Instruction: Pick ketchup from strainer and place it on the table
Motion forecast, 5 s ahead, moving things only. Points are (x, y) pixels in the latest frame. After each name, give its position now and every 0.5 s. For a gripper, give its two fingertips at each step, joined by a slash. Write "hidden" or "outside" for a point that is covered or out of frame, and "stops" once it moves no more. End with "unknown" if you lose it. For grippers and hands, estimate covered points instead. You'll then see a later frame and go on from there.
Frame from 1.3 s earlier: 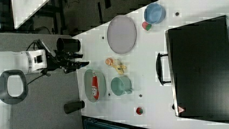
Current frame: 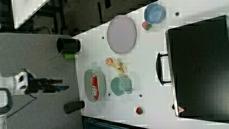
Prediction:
red ketchup bottle: (95, 87) (95, 87) (95, 87) (95, 87) (95, 87) (94, 85) (91, 84) (80, 84) (74, 80) (79, 65) (99, 63)
black robot gripper: (62, 81)/(69, 87) (72, 85)/(78, 89) (82, 89)/(86, 92) (92, 93)/(95, 94) (95, 93)/(98, 93) (95, 91)/(98, 91) (92, 90)/(95, 90) (81, 92)/(84, 92) (75, 88)/(79, 88) (80, 73)/(84, 75) (99, 71)/(103, 74)

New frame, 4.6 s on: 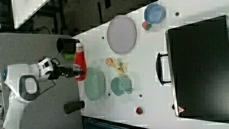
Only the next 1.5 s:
red ketchup bottle: (80, 63) (101, 63) (120, 64) (128, 66)
black robot gripper: (81, 72)/(84, 73) (102, 71)/(105, 74) (121, 71)/(123, 75) (128, 73)/(130, 77)

